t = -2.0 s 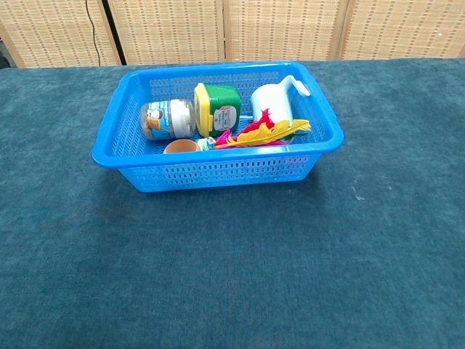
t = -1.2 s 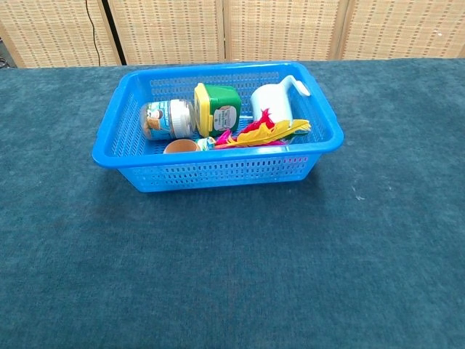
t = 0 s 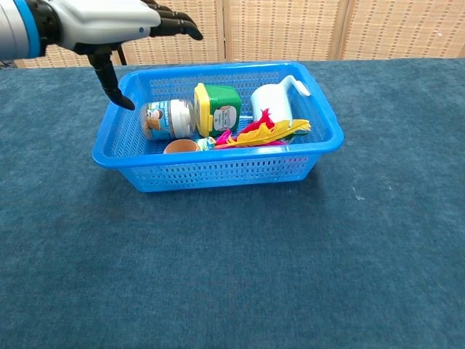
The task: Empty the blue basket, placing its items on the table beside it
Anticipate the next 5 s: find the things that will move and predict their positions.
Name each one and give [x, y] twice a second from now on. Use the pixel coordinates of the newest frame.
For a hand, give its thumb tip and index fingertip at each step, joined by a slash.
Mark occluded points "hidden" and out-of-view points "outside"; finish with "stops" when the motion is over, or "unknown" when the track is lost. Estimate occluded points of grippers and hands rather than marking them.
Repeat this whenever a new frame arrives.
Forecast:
small green and terracotta cup: [183, 156] [183, 156] [183, 156] [189, 156] [195, 155] [184, 140] [154, 77] [55, 76] [49, 128] [54, 144] [58, 144]
left robot hand: [134, 108]/[201, 38] [173, 136]/[217, 94] [186, 149]/[226, 116] [189, 156]/[232, 133] [194, 153]/[211, 144] [185, 133]/[198, 126] [147, 67]/[166, 56] [44, 63]/[66, 51] [54, 105]/[83, 55] [95, 98]/[132, 28] [168, 108]/[207, 45]

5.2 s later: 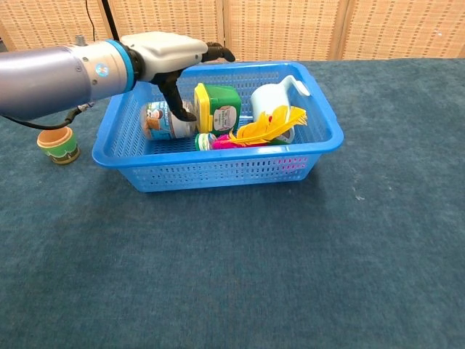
green tub with yellow lid: [217, 110] [217, 110] [219, 111] [217, 99] [184, 52] [85, 20] [76, 69] [80, 107] stops
clear jar with blue label: [168, 120] [168, 120] [168, 120] [169, 130] [168, 123] stops
left robot hand: [195, 119]/[233, 60] [208, 129]/[242, 76] [206, 132]/[238, 81] [209, 114]/[233, 74] [178, 68]/[200, 27] [80, 33]/[96, 0] [84, 69]/[103, 8] [109, 95]/[138, 21] [170, 125]/[201, 56] [177, 138]/[199, 76] [181, 147]/[198, 91]

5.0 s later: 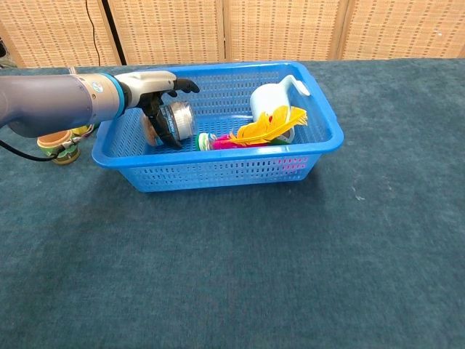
clear jar with blue label: [168, 123] [166, 123] [150, 91] [59, 61] [4, 132] [9, 174] [15, 178] stops
left robot hand: [181, 147]/[198, 91] [182, 135]/[191, 104] [167, 104]/[175, 70] [78, 73]/[85, 33] [11, 143]/[27, 92] [16, 179]/[37, 95] outside outside outside outside outside
right robot hand: outside outside outside outside outside outside outside [353, 90]/[304, 3] [264, 92]/[198, 21] [285, 101]/[214, 65] [301, 113]/[227, 104]

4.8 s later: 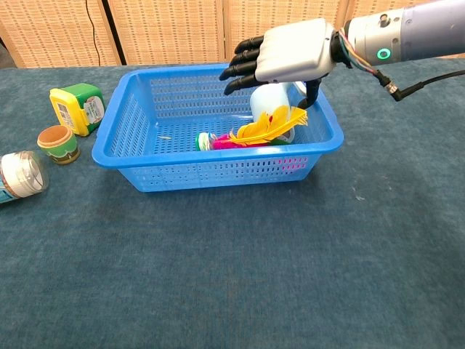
blue plastic basket: [218, 125] [218, 125] [232, 125] stops
pale blue mug: [275, 111] [275, 111] [278, 111] [293, 46] [371, 24] [424, 72] [407, 113] [425, 127] [431, 128] stops
colourful feather shuttlecock: [253, 135] [253, 135] [263, 142] [261, 145] [260, 146] [260, 146] [260, 146] [260, 146] [260, 146] [260, 145] [262, 140]
right robot hand: [300, 108]/[226, 92] [302, 122]/[227, 122] [300, 131]/[256, 130] [311, 73]/[266, 61] [385, 55]/[343, 34] [429, 91]/[382, 60] [392, 96]/[329, 42] [315, 97]/[272, 40] [282, 139]/[245, 98] [281, 153]/[250, 124] [282, 148]/[263, 132]

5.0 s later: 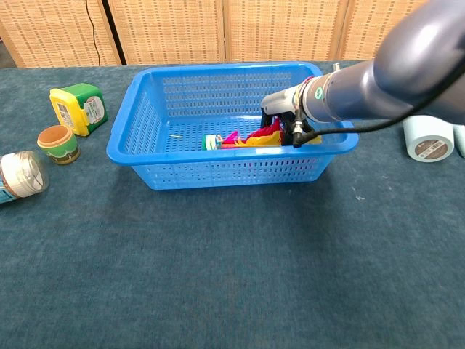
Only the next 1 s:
colourful feather shuttlecock: [262, 140] [256, 81] [361, 0]
right robot hand: [282, 148]/[263, 132] [283, 90]/[262, 64] outside

